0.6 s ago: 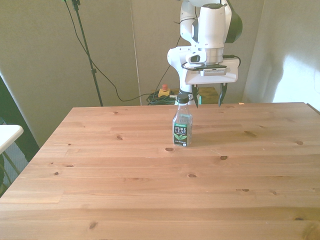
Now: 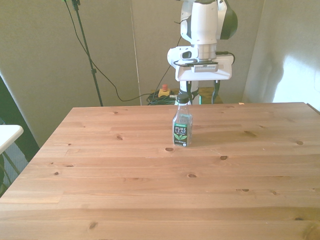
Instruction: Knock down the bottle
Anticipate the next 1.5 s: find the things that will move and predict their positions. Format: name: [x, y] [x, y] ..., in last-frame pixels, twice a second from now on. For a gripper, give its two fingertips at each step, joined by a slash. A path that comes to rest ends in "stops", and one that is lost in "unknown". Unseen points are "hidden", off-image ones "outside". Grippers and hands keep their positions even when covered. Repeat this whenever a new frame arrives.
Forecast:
robot gripper: [191, 104]/[213, 104] [190, 97]/[203, 97] [185, 100]/[190, 100] [178, 101]/[181, 101]

